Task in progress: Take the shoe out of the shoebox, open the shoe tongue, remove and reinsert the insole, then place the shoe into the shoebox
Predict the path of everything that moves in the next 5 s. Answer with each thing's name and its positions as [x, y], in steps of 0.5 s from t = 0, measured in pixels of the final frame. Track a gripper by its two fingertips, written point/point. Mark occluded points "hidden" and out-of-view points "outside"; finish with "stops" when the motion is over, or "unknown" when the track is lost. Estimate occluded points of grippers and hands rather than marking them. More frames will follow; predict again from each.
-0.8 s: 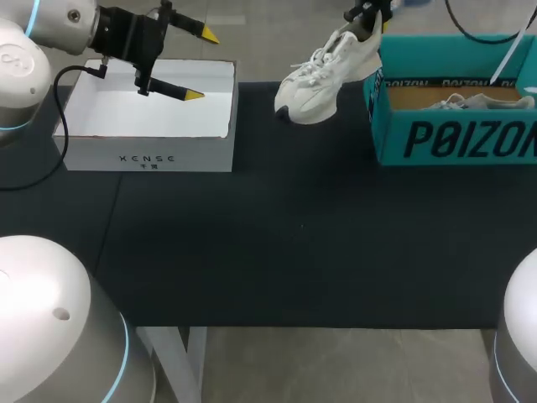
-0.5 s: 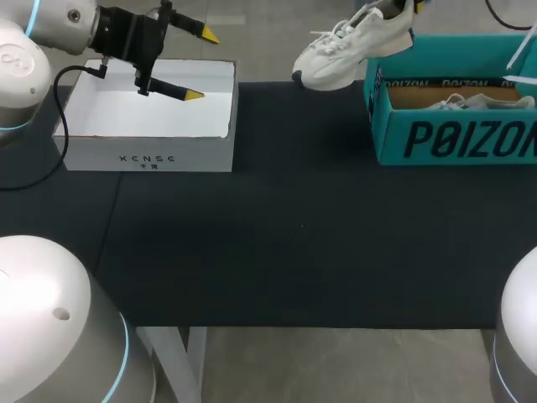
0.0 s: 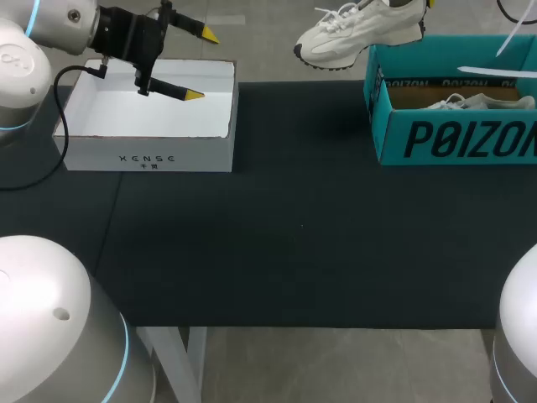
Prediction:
white sneaker: [363, 30] [391, 25] [418, 19] [447, 23] [458, 44] [458, 61] [455, 72] [454, 82] [455, 88] stops
robot's right gripper: [421, 8]/[427, 6] [440, 6]/[446, 4] [474, 14]/[480, 13] [511, 16]/[518, 15] [520, 37]/[526, 36] [521, 54]/[527, 54] [515, 66]/[520, 66] [513, 76]/[519, 76] [513, 85]/[519, 85] [510, 82]/[526, 80] [496, 61]/[526, 58]

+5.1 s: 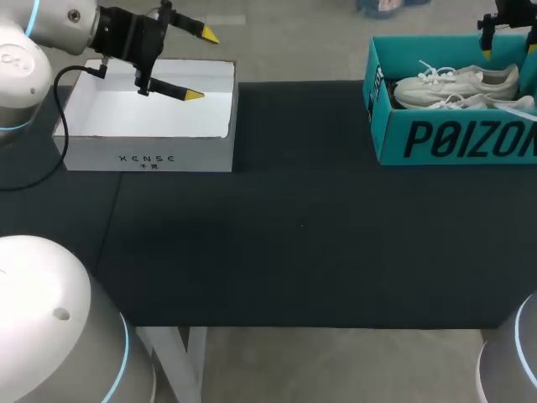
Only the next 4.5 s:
robot's left gripper: [216, 47]/[203, 94] [216, 47]/[203, 94] [216, 47]/[203, 94] [212, 49]/[205, 95] [212, 49]/[205, 95] [215, 29]/[223, 71] [199, 28]/[222, 57] [172, 54]/[206, 71] [154, 85]/[194, 89] [148, 103]/[188, 94]
robot's right gripper: [490, 58]/[525, 53] [495, 50]/[530, 44] [503, 58]/outside [510, 74]/outside [506, 99]/outside [508, 98]/outside [509, 105]/outside [511, 109]/outside [519, 107]/outside [519, 107]/outside

